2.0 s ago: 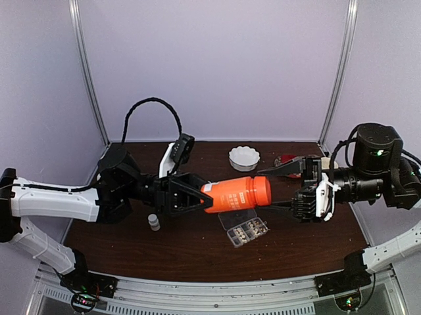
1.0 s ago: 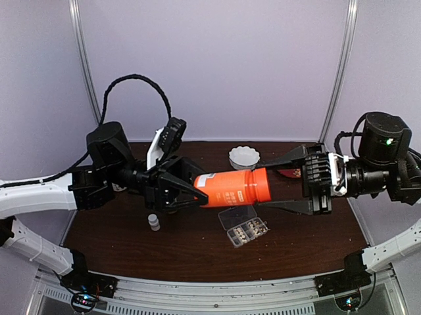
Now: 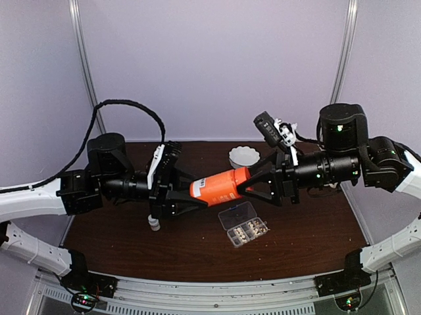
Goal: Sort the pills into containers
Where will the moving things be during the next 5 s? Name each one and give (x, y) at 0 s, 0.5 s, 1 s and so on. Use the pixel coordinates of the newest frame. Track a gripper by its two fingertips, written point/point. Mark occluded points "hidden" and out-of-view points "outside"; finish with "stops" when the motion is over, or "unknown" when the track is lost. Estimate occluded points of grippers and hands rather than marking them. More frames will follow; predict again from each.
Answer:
orange pill bottle: (220, 187) (222, 179) (223, 180) (223, 188) (224, 195) (222, 199) (224, 203) (222, 204) (218, 199) (210, 189) (213, 179)
robot's left gripper: (208, 185)/(207, 204) (204, 170)/(208, 191) (208, 183)/(212, 204) (207, 190)/(209, 205) (210, 196)/(208, 211) (209, 200)/(207, 214) (210, 203)/(208, 218) (210, 205)/(207, 219) (206, 199)/(203, 215) (196, 183)/(197, 204) (198, 167)/(200, 190)
robot's right gripper: (234, 191)/(240, 178) (226, 165)/(236, 169) (246, 163)/(256, 155) (268, 213)/(260, 168) (261, 212)/(253, 165) (251, 212)/(242, 179) (250, 210)/(243, 186) (248, 211)/(241, 186) (242, 208)/(238, 184) (229, 193)/(234, 185) (229, 175)/(236, 183)

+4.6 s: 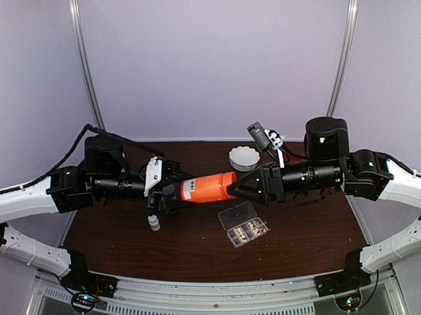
orange pill bottle: (209, 188) (213, 177) (210, 178) (210, 196) (210, 199) (210, 201) (209, 203) (206, 203) (210, 187) (213, 181) (223, 182)
robot's left gripper: (196, 181)/(197, 203) (199, 166)/(201, 188) (196, 168)/(199, 191) (198, 194)/(197, 214) (199, 198)/(197, 217) (199, 198)/(197, 218) (198, 200)/(196, 219) (194, 198)/(192, 218) (199, 185)/(198, 206) (201, 178)/(202, 199) (204, 176)/(205, 198)
robot's right gripper: (228, 190)/(234, 186) (230, 174)/(236, 183) (262, 176)/(269, 151) (243, 212)/(239, 164) (236, 213)/(231, 174) (232, 211)/(227, 179) (229, 211)/(224, 184) (222, 210)/(224, 187) (224, 204)/(234, 178) (221, 185)/(237, 172) (225, 179)/(234, 175)

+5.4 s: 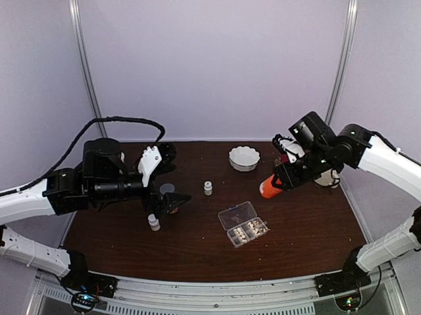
orange pill bottle: (275, 184) (282, 191) (281, 188) stops
clear jar with grey lid: (169, 199) (169, 199) (169, 199) (169, 199) (170, 197) (171, 195) (175, 187) stops
robot's left gripper: (175, 167)/(190, 196) (140, 186)/(163, 201) (134, 194)/(158, 205) (149, 186)/(172, 195) (160, 187)/(178, 194) (163, 189)/(175, 193) (170, 173)/(182, 177) (168, 175)/(191, 183) (151, 166)/(175, 173) (124, 180)/(148, 186) (120, 186)/(144, 191)
robot's right gripper: (274, 183)/(287, 178) (280, 191)/(291, 186) (273, 186)/(294, 176) (280, 164)/(304, 153) (291, 165)/(316, 156) (293, 162)/(318, 154) (292, 160)/(318, 152) (290, 161)/(316, 153) (256, 174)/(275, 165) (207, 171)/(225, 165) (201, 180)/(217, 176)

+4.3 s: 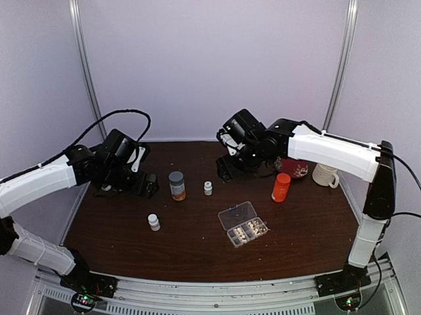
tiny white pill bottle: (208, 188) (208, 188) (208, 188) (209, 188) (222, 189) (258, 194) (290, 200) (295, 205) stops
robot's left gripper: (134, 181)/(158, 188) (120, 185)/(144, 191) (121, 189)/(145, 195) (121, 190)/(145, 196) (122, 191)/(146, 197) (127, 198)/(150, 204) (122, 205)/(145, 208) (133, 211)/(153, 214) (134, 216)/(153, 220) (140, 216)/(157, 221) (144, 216)/(157, 220)
robot's right gripper: (221, 173)/(239, 166) (200, 174)/(217, 169) (204, 181)/(218, 178) (207, 184)/(214, 182) (218, 180)/(224, 179) (258, 179)/(264, 177) (289, 195)/(295, 194) (293, 200)/(299, 200) (289, 199)/(303, 198) (290, 190)/(305, 189) (288, 191)/(304, 188)

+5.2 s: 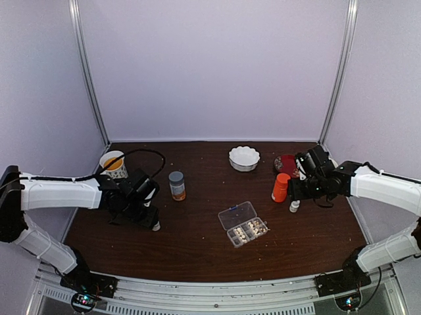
small white labelled pill bottle: (154, 222) (154, 222) (158, 220) (175, 196) (186, 177) (187, 172) (187, 175) (187, 179) (189, 187) (191, 195) (187, 198)
small white bottle cap: hidden hidden hidden (168, 190) (177, 173) (177, 169) (177, 171) (176, 176) (179, 185) (179, 192) (176, 197)
robot's left gripper: (145, 217)/(157, 221) (149, 216)/(158, 219) (154, 214)/(160, 216) (166, 190)/(171, 190) (177, 173)/(178, 171) (179, 167)/(179, 164) (179, 169)/(179, 166) (174, 174)/(173, 171) (175, 183)/(174, 169) (158, 159)/(155, 188) (169, 179)/(163, 216)
robot's right gripper: (288, 191)/(304, 189) (286, 193)/(303, 190) (280, 193)/(297, 189) (237, 199)/(250, 191) (202, 190)/(214, 183) (188, 174)/(194, 172) (191, 179)/(194, 178) (185, 186)/(190, 179) (192, 191)/(198, 181) (195, 196)/(198, 190) (194, 200)/(194, 196)

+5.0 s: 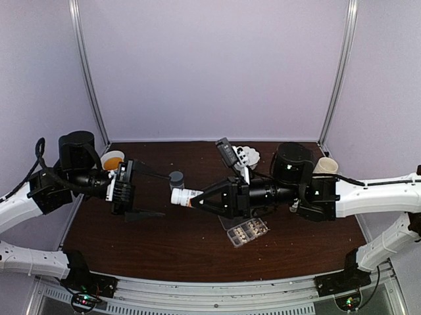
small white labelled pill bottle: (187, 198) (182, 203) (181, 199) (183, 189) (195, 175) (211, 172) (224, 186) (235, 205) (246, 225) (244, 230) (243, 233)
small white bottle cap: (176, 196) (170, 201) (170, 197) (171, 186) (175, 165) (175, 146) (169, 150) (162, 161) (155, 171) (157, 181) (159, 185)
robot's left gripper: (170, 179)/(164, 215) (173, 180)/(167, 211) (174, 189)/(171, 203) (175, 181)/(173, 193) (181, 156)/(182, 161) (188, 156)/(190, 154) (166, 142)/(168, 139) (157, 159)/(161, 160) (154, 172)/(159, 174) (156, 183)/(161, 184) (159, 186)/(164, 188)
robot's right gripper: (193, 201)/(193, 197) (187, 206)/(188, 202) (185, 202)/(186, 198) (187, 193)/(188, 187) (194, 171)/(198, 159) (211, 174)/(217, 162) (233, 190)/(239, 179) (249, 215)/(255, 208) (248, 231)/(254, 225) (245, 237)/(251, 232) (241, 235)/(247, 231)

